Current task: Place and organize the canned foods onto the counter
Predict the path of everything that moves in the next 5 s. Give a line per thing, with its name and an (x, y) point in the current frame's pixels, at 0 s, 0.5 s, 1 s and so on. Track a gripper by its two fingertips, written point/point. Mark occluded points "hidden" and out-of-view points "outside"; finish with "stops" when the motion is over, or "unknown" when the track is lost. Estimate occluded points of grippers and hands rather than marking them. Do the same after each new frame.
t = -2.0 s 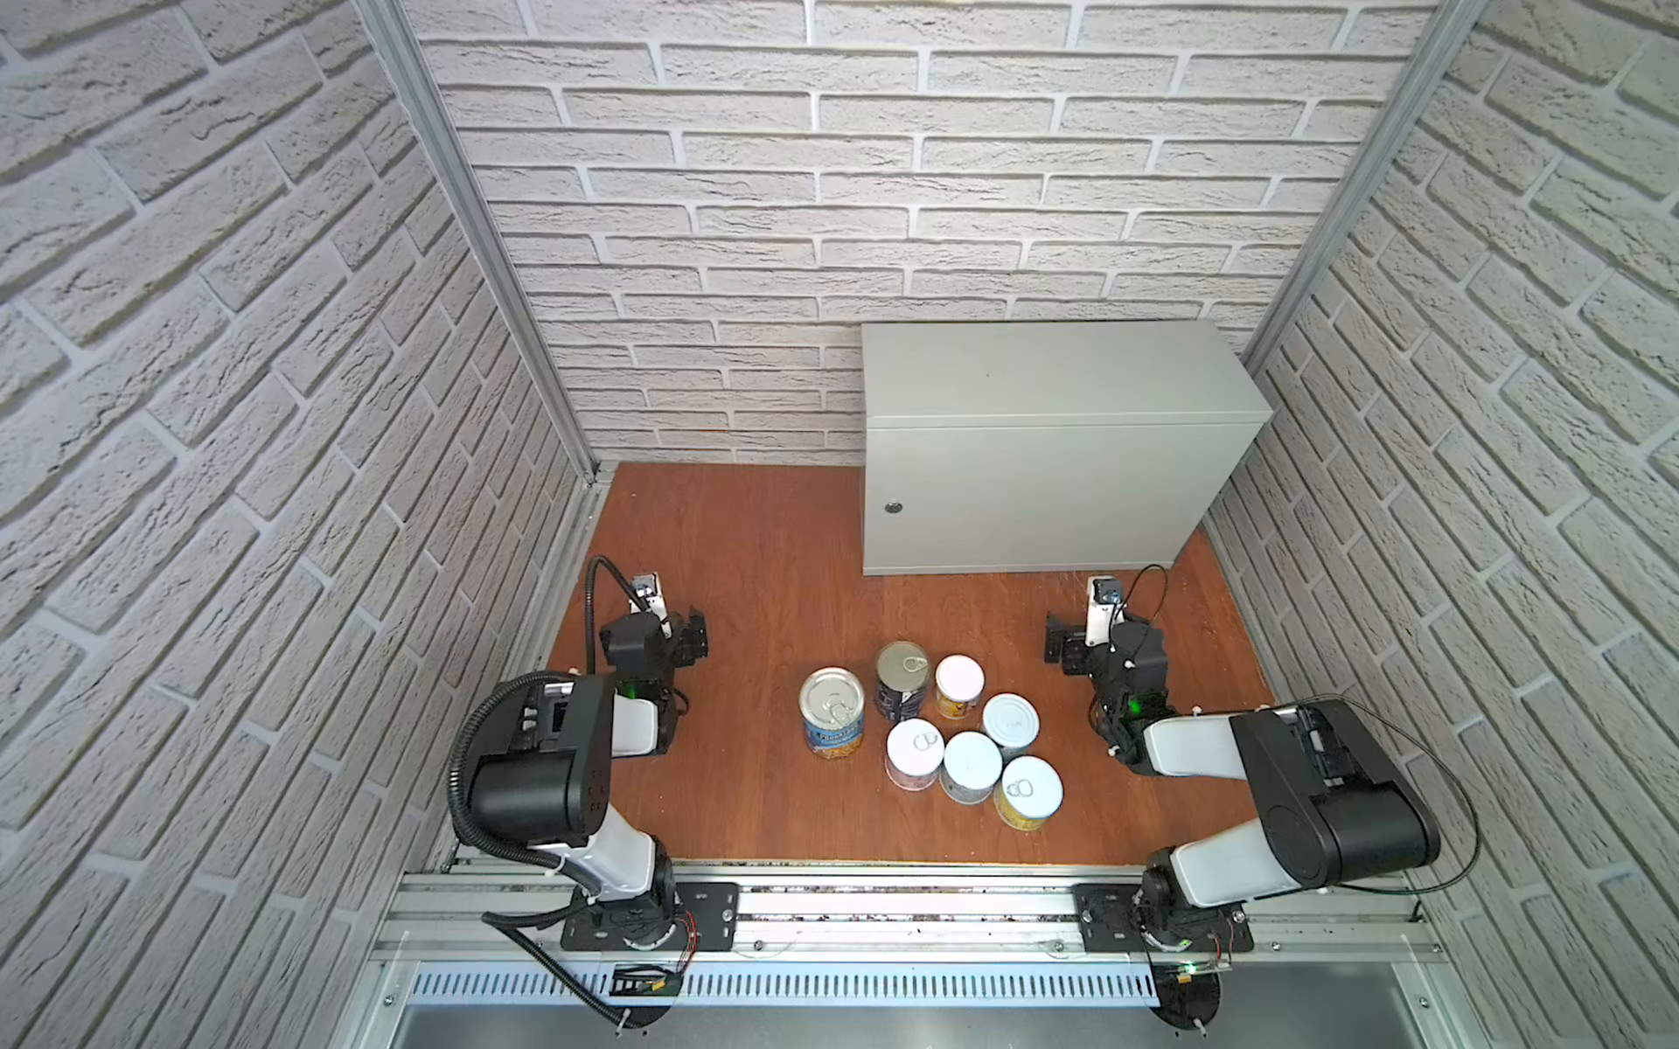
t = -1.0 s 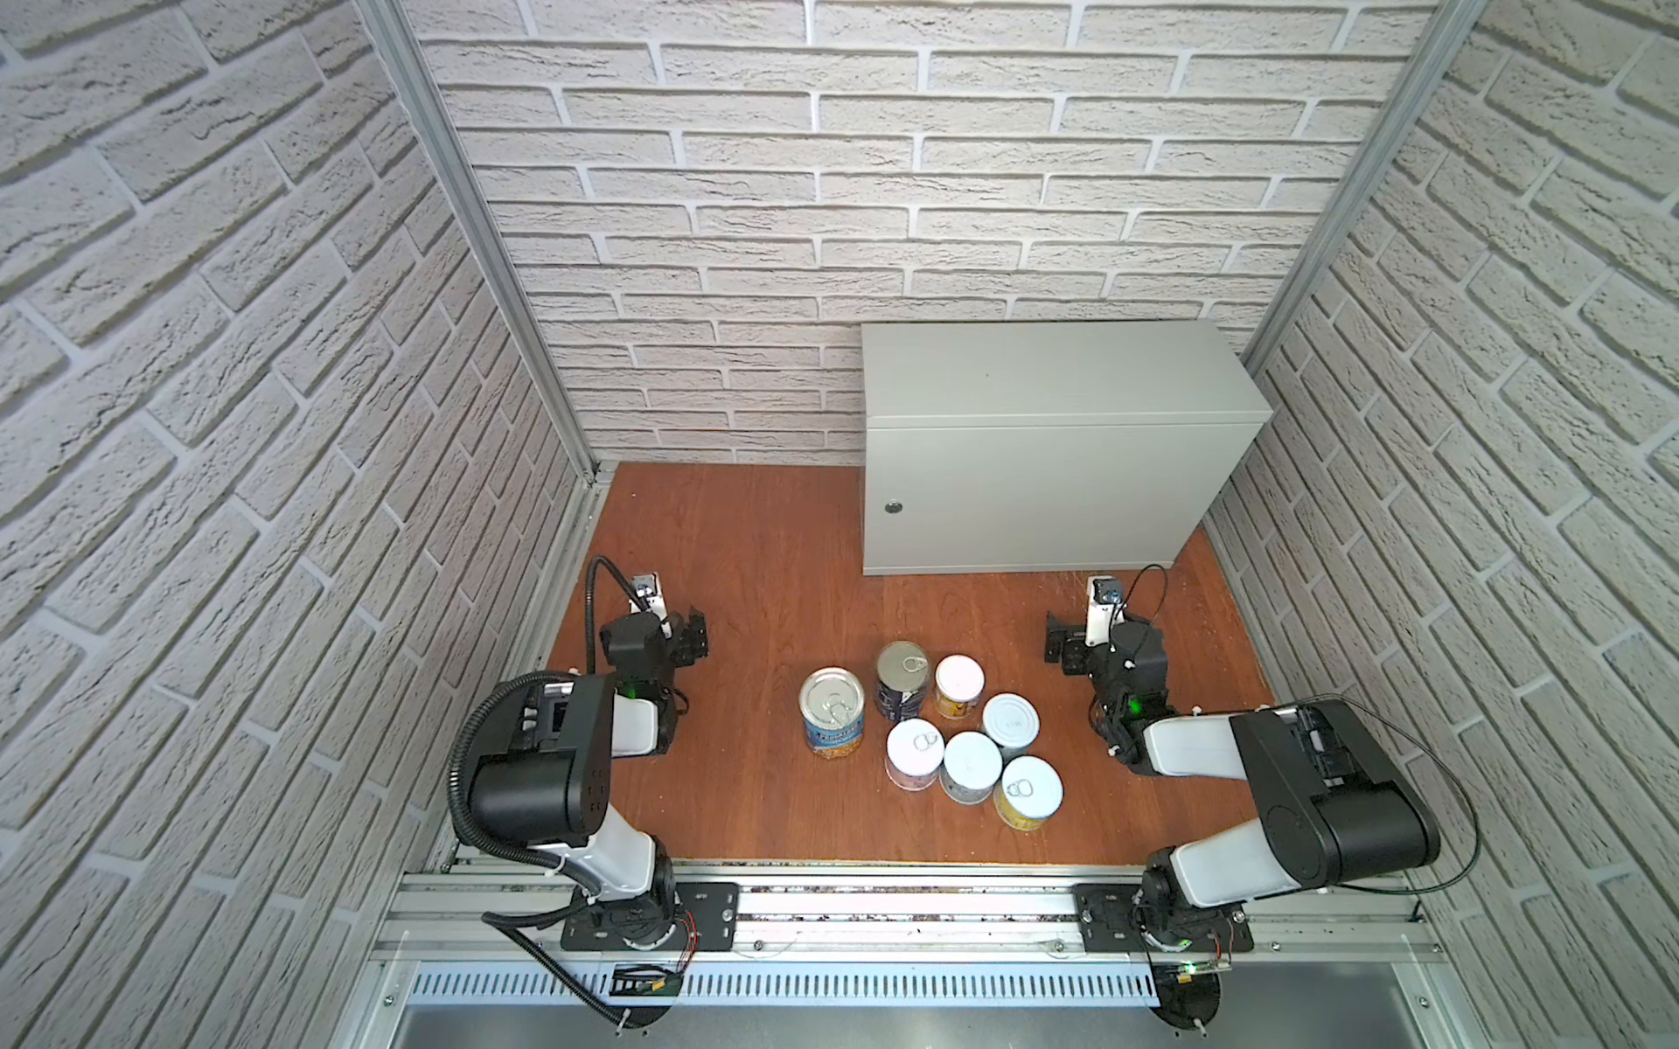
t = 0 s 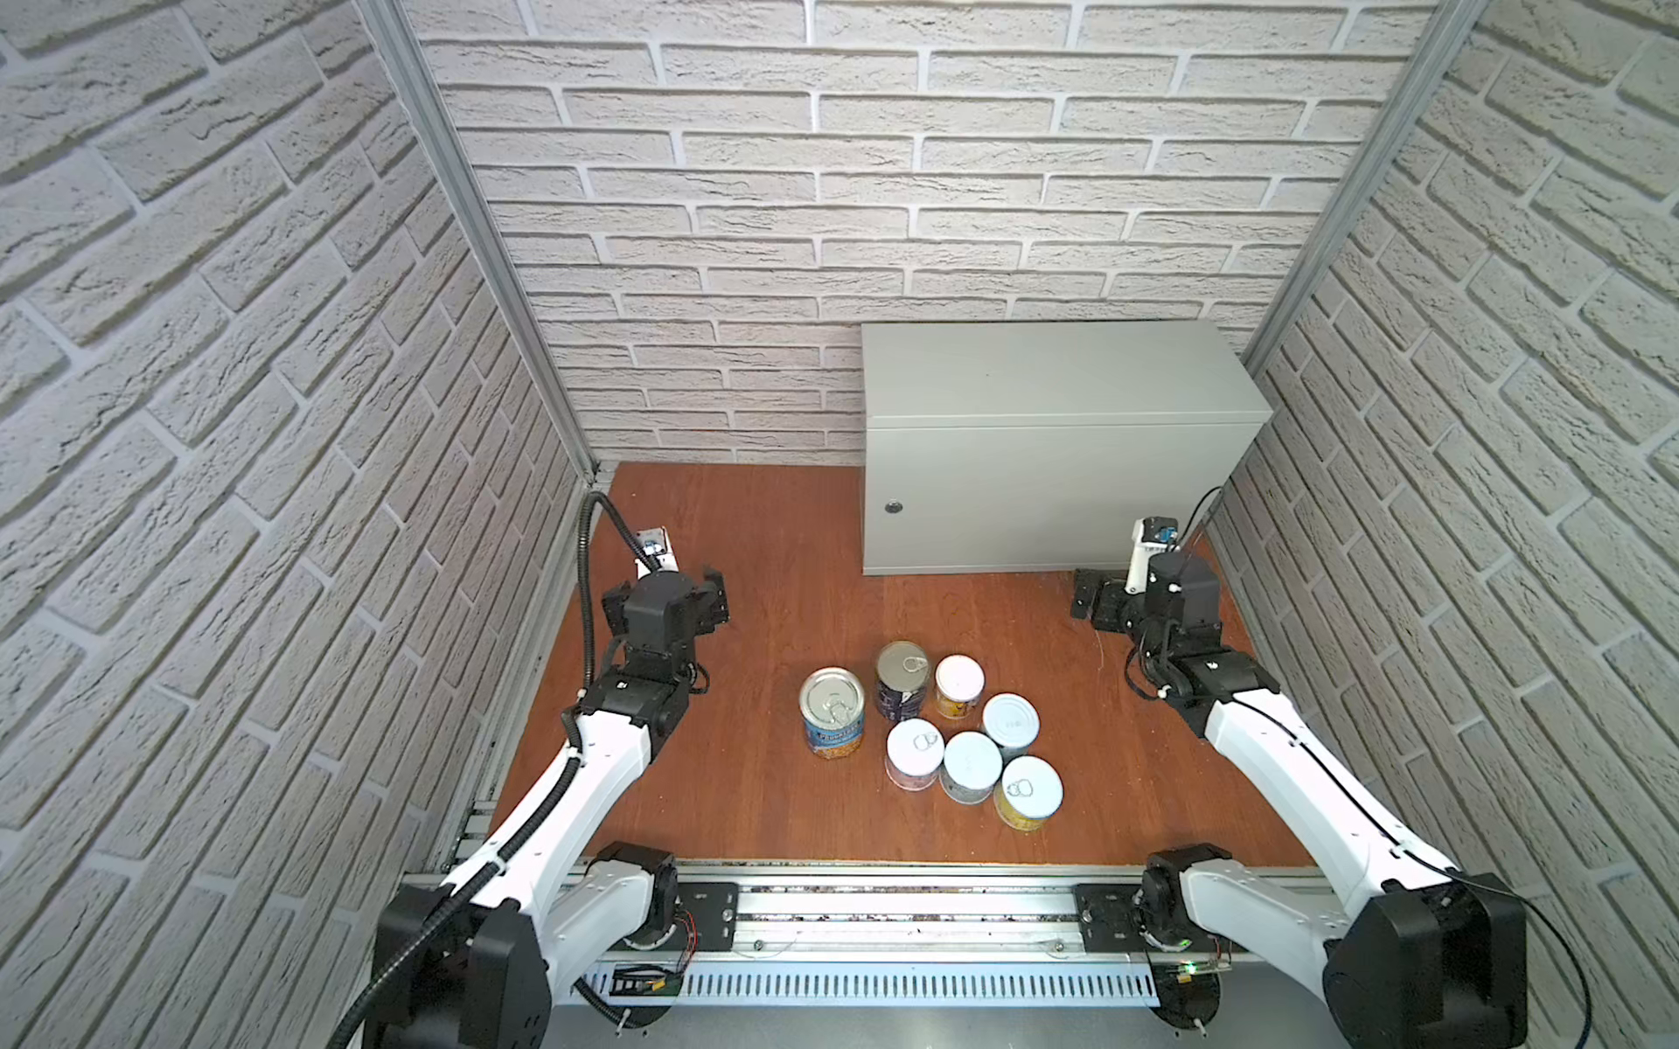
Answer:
large blue-labeled soup can: (832, 711) (832, 711) (832, 711) (832, 711) (832, 711) (832, 711) (831, 710) (826, 707) (822, 702) (816, 694) (819, 679)
robot's left gripper: (632, 584)/(703, 570) (675, 617)/(746, 613) (701, 629)/(771, 631) (764, 652)/(830, 660) (799, 681)/(862, 693) (802, 693)/(865, 704) (801, 694)/(865, 706) (797, 689)/(856, 700) (787, 686)/(846, 698) (777, 683)/(836, 692) (789, 660)/(848, 667)
robot's right gripper: (1079, 572)/(1147, 581) (1013, 606)/(1076, 599) (937, 663)/(994, 634) (931, 666)/(988, 635) (941, 673)/(998, 643) (944, 674)/(1001, 643) (949, 674)/(1007, 644) (951, 674)/(1009, 644) (949, 674)/(1007, 644) (937, 671)/(993, 639) (924, 669)/(979, 633)

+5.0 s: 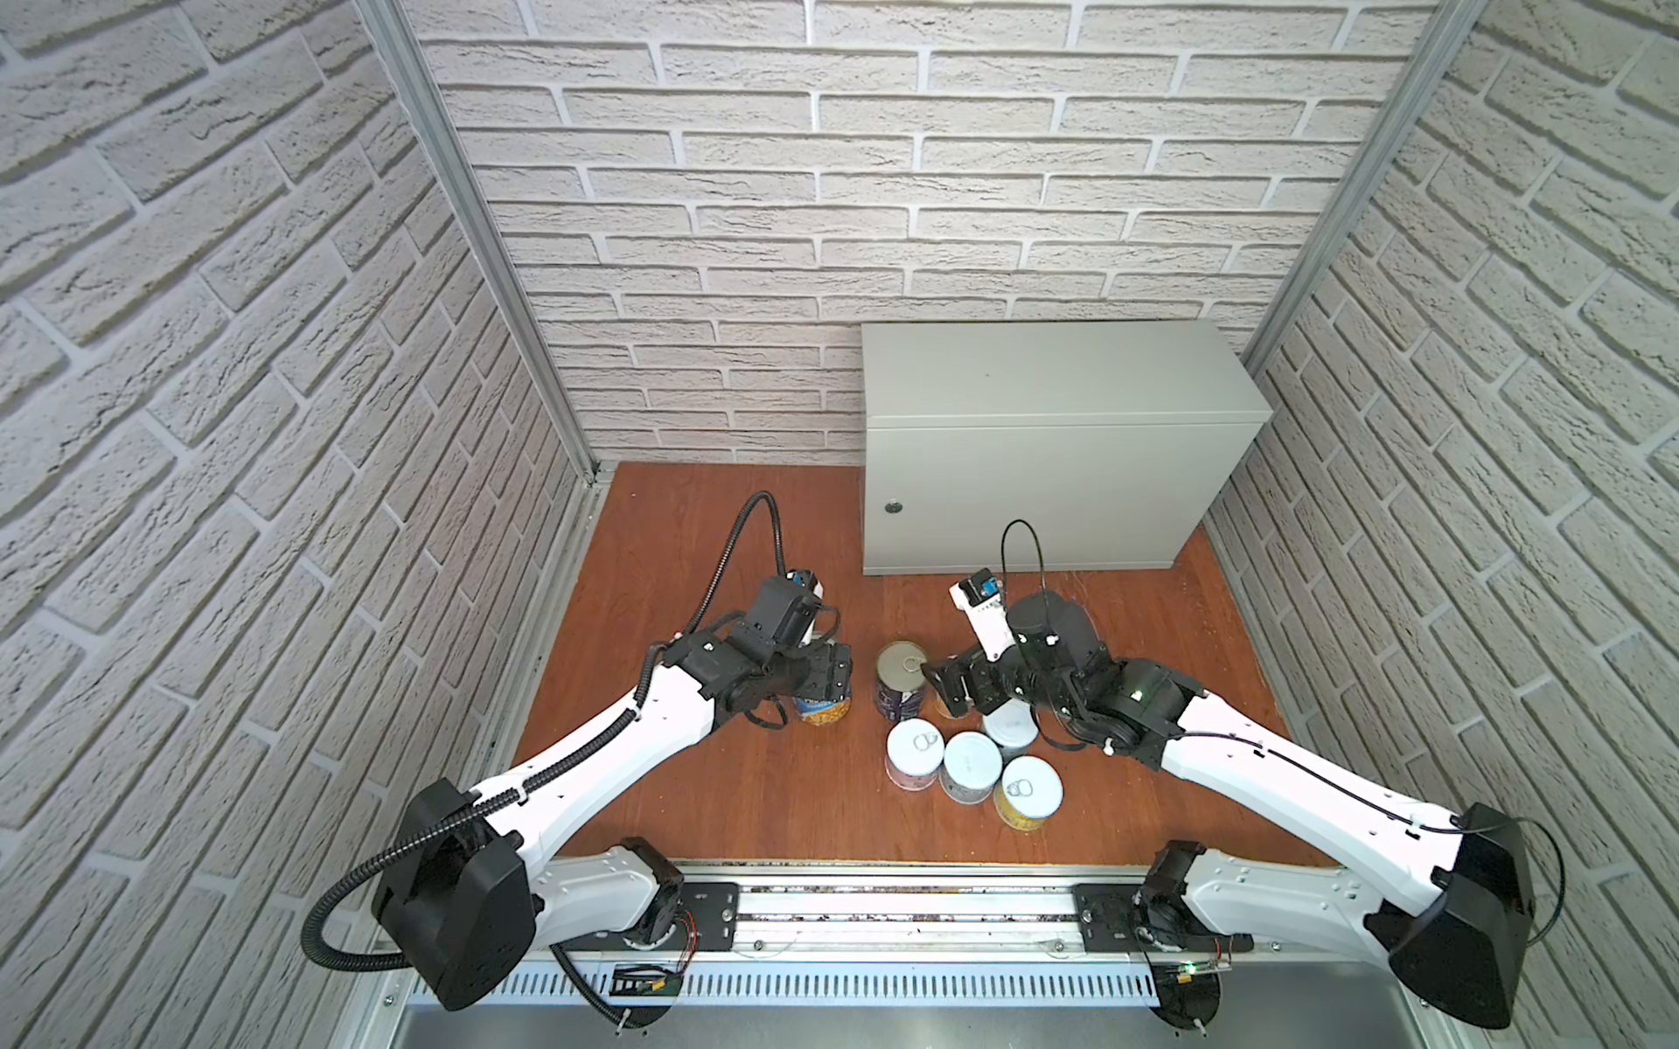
large blue-labeled soup can: (819, 679) (837, 658) (860, 637) (879, 636) (887, 621) stops
robot's left gripper: (789, 660)/(848, 667) (808, 638)/(866, 643) (830, 615)/(887, 620) (845, 614)/(898, 614) (856, 601)/(903, 594) (864, 597)/(909, 586) (865, 595)/(910, 581) (866, 586)/(909, 571) (864, 586)/(907, 569) (864, 593)/(904, 572) (850, 570)/(886, 541)
robot's right gripper: (924, 669)/(979, 633) (896, 681)/(947, 636) (882, 686)/(927, 636) (879, 677)/(925, 629) (876, 667)/(923, 619) (874, 653)/(923, 608) (867, 644)/(917, 600) (864, 626)/(917, 585) (863, 625)/(913, 585) (866, 633)/(915, 592) (872, 644)/(920, 606)

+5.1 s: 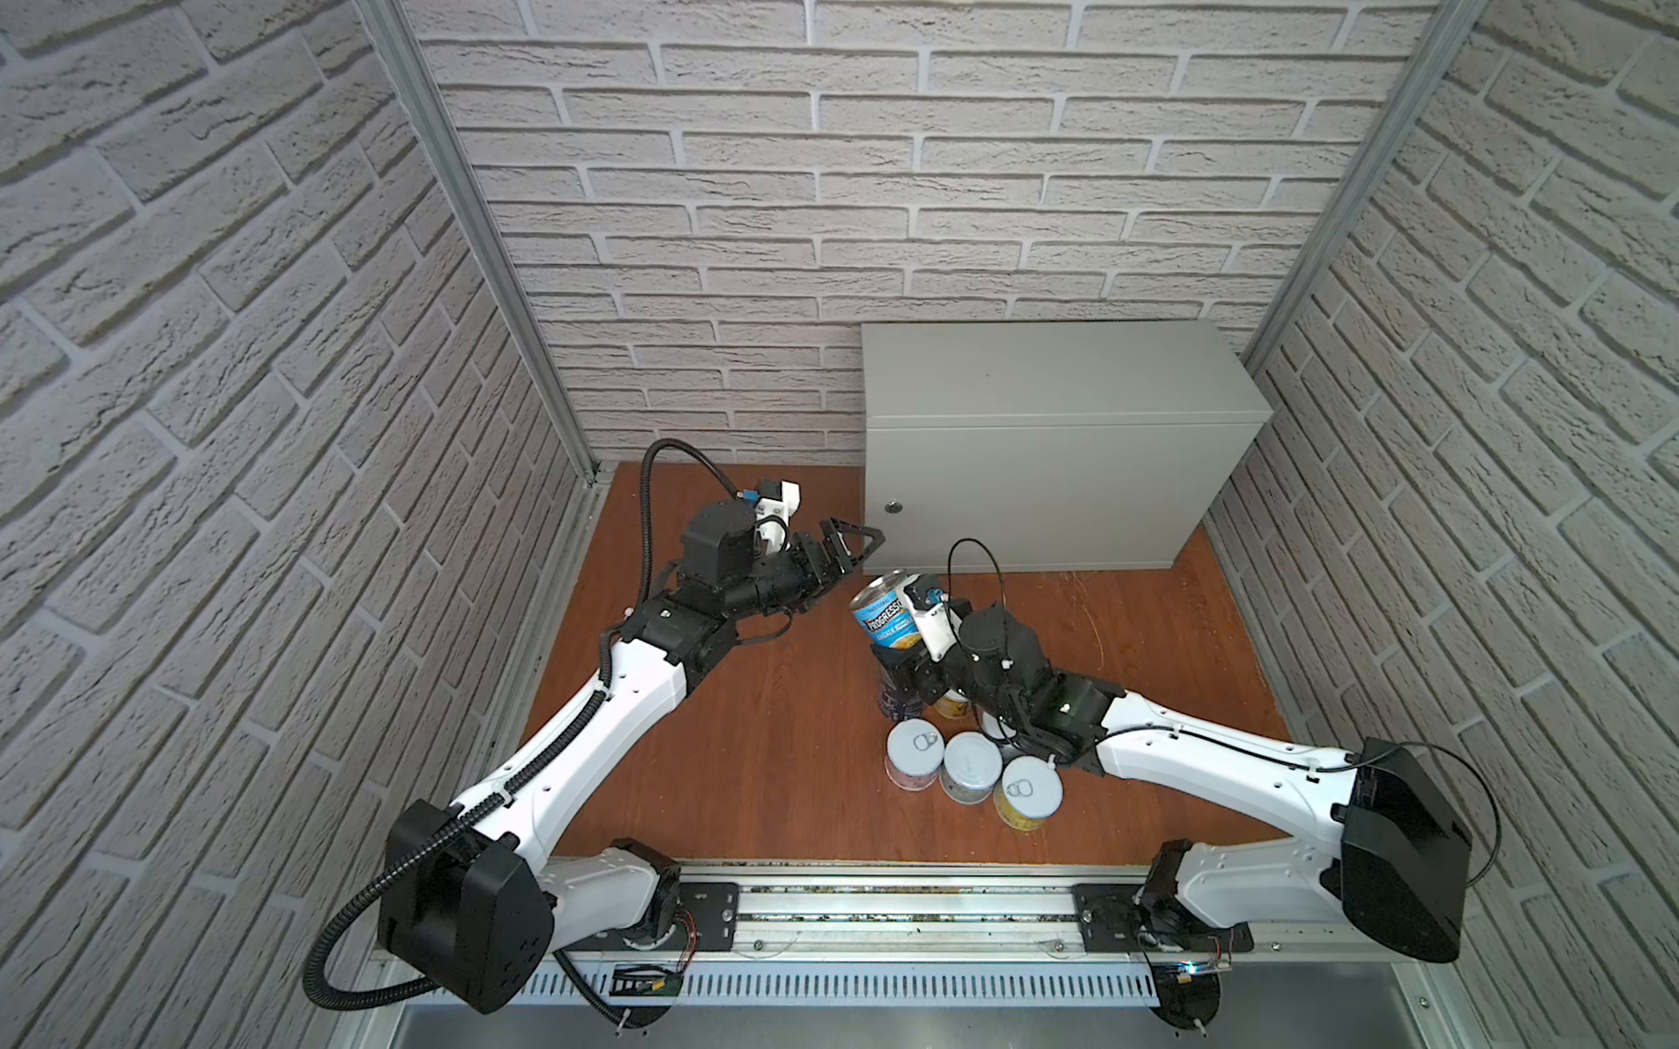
large blue-labeled soup can: (895, 616) (902, 619) (922, 587) (1002, 490) (1101, 416) (1179, 372) (1197, 363) (1168, 354) (1154, 353) stops
robot's left gripper: (846, 569)/(881, 538) (824, 563)/(860, 533) (785, 574)/(833, 552) (767, 590)/(820, 576) (771, 600)/(823, 588) (777, 605)/(829, 592) (780, 606)/(832, 592) (781, 606)/(832, 592) (783, 610)/(834, 595) (793, 608)/(843, 590) (798, 605)/(846, 585)
robot's right gripper: (873, 647)/(921, 608) (884, 645)/(933, 609) (900, 615)/(953, 582) (982, 494)/(1047, 481) (1059, 427)/(1132, 420) (1155, 372)/(1229, 381) (1166, 363)/(1232, 377) (1139, 355)/(1204, 361) (1122, 364)/(1188, 367) stops

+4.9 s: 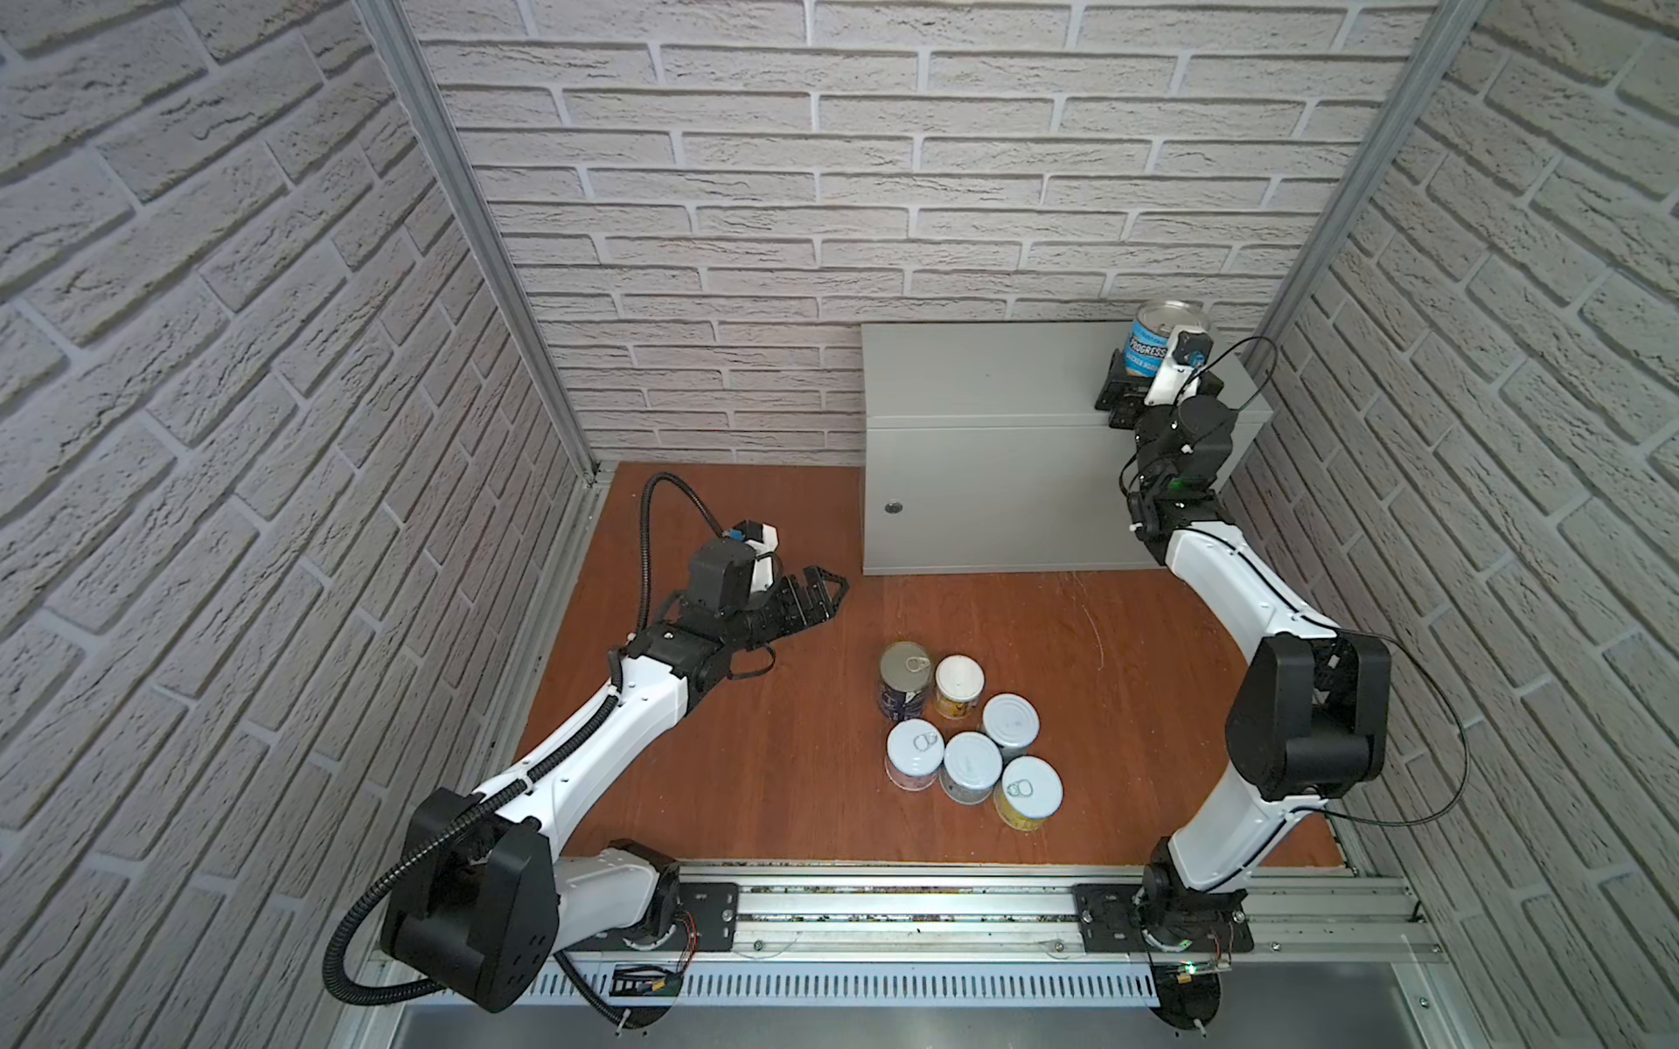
robot's right gripper: (1119, 352)/(1189, 357) (1114, 353)/(1187, 358) (1103, 382)/(1178, 379) (1102, 388)/(1176, 386) (1101, 401)/(1175, 400) (1107, 400)/(1180, 400) (1122, 398)/(1182, 400) (1127, 390)/(1185, 392) (1120, 385)/(1176, 386) (1117, 375)/(1174, 376) (1114, 363)/(1176, 365)

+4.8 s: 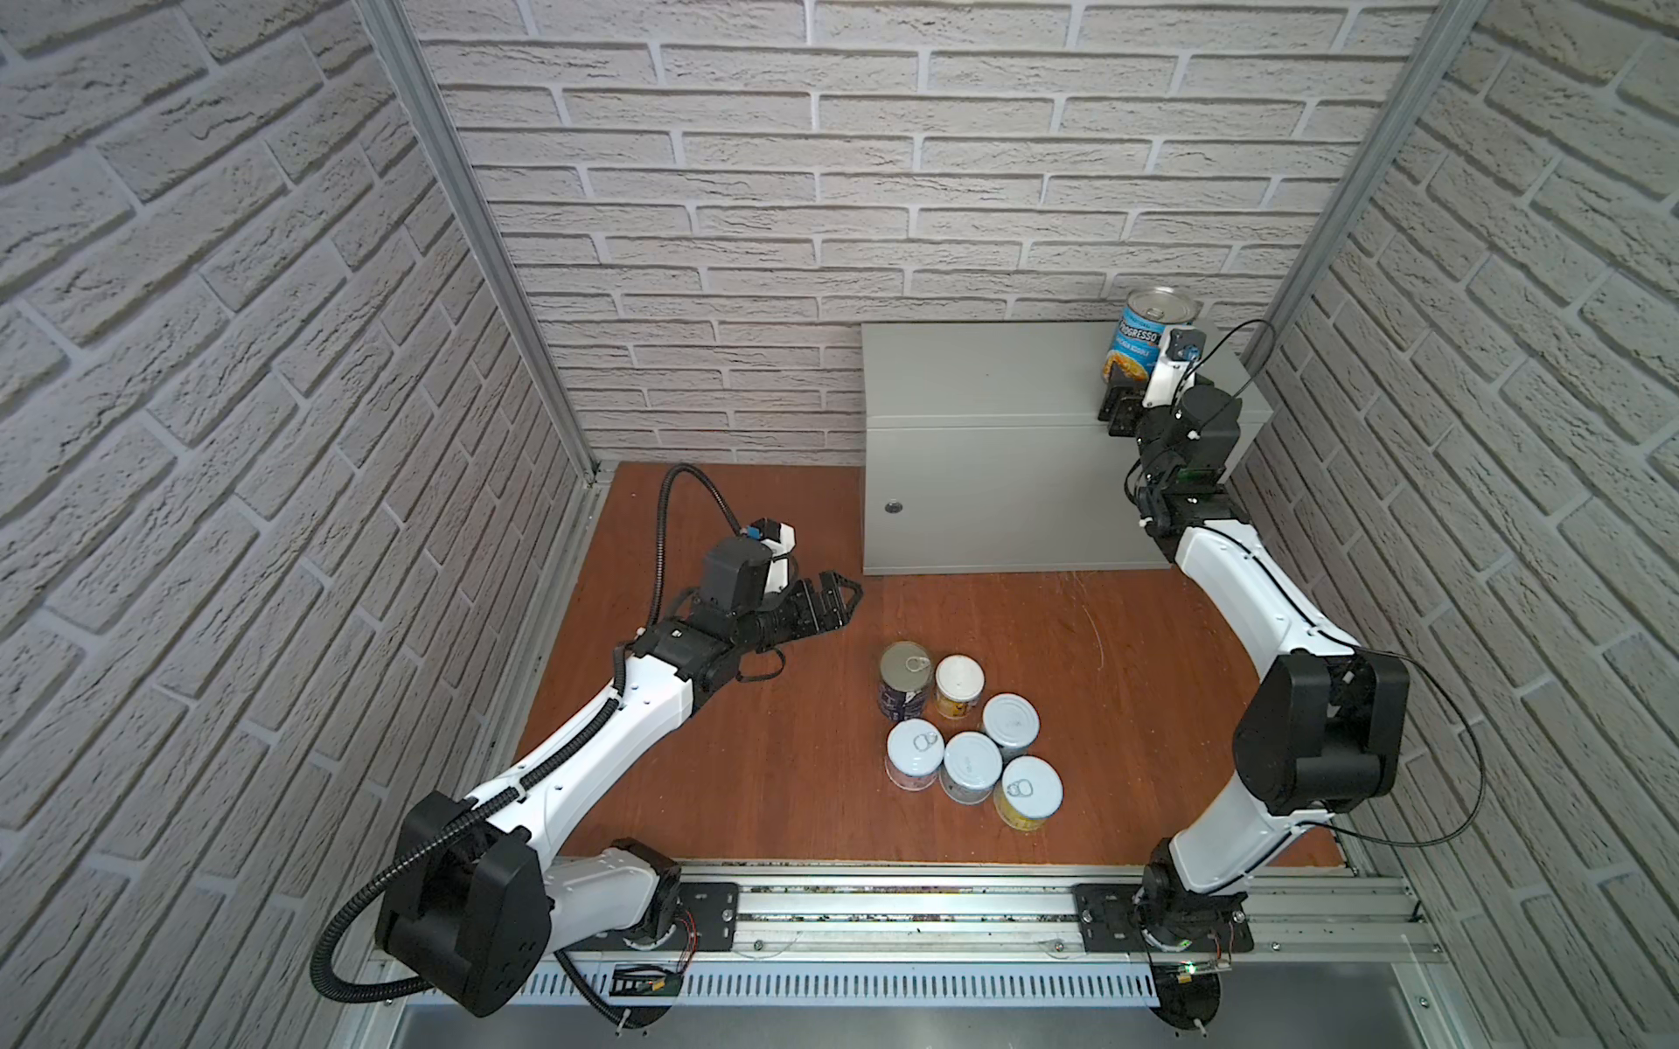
robot's left gripper: (810, 607)/(862, 592) (804, 608)/(857, 595) (783, 607)/(840, 601) (796, 625)/(851, 624) (816, 637)/(872, 652) (800, 660)/(856, 675) (793, 644)/(850, 657) (780, 651)/(839, 660) (772, 654)/(831, 660) stops
robot's right gripper: (1114, 364)/(1173, 365) (1111, 379)/(1179, 381) (1141, 417)/(1217, 422) (1176, 531)/(1261, 536) (1118, 645)/(1186, 645) (1070, 675)/(1123, 675) (996, 686)/(1047, 675) (903, 691)/(951, 665) (889, 686)/(937, 659) (883, 692)/(930, 666) (886, 690)/(927, 668)

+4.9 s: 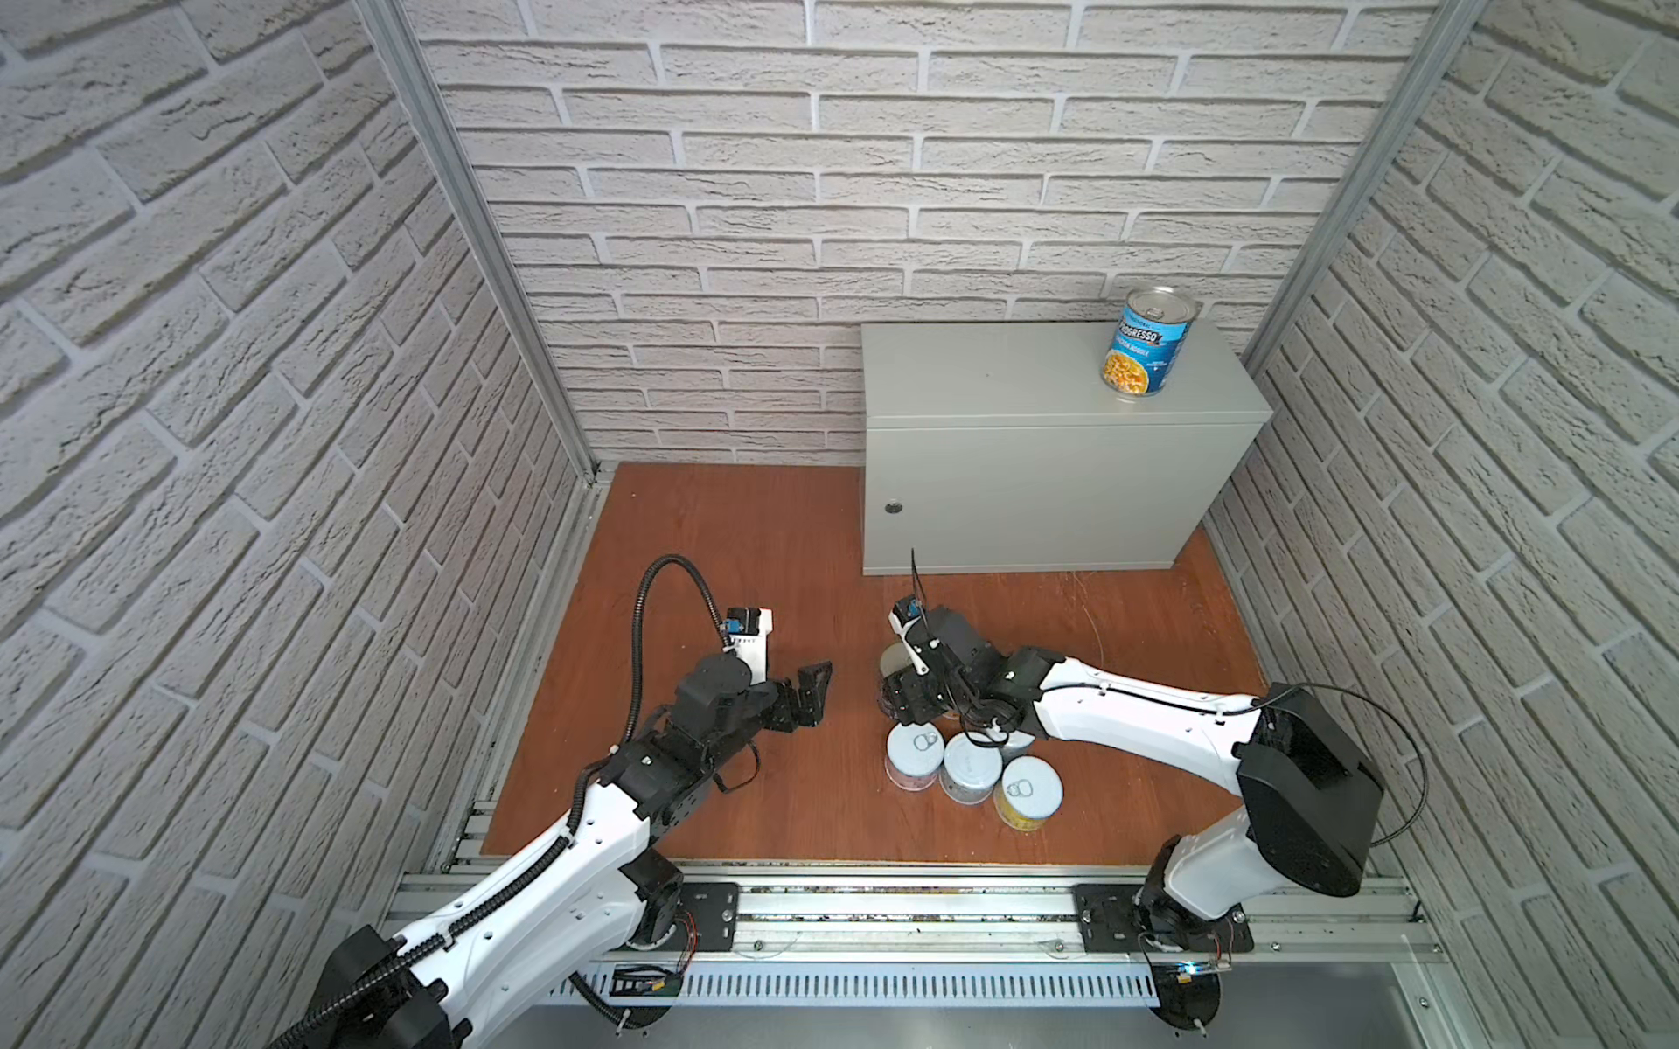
dark-labeled can with metal lid: (902, 679) (897, 672) (892, 665) (888, 659) (883, 654) (878, 650) (875, 646) (874, 643) (883, 643) (897, 641) (901, 637)
robot's left gripper: (769, 661)/(828, 667) (771, 665)/(830, 671) (772, 666)/(832, 672) (772, 665)/(832, 673) (772, 665)/(832, 673) (771, 666)/(830, 675) (769, 666)/(829, 675) (769, 668)/(829, 676) (768, 672)/(827, 680) (779, 666)/(838, 682) (825, 660)/(875, 694)
robot's right gripper: (885, 691)/(927, 669) (888, 687)/(926, 667) (889, 677)/(920, 661) (889, 670)/(919, 656) (877, 664)/(913, 647) (862, 653)/(906, 632) (857, 643)/(904, 622) (852, 635)/(899, 616) (854, 630)/(898, 613) (880, 627)/(924, 615) (880, 620)/(924, 612)

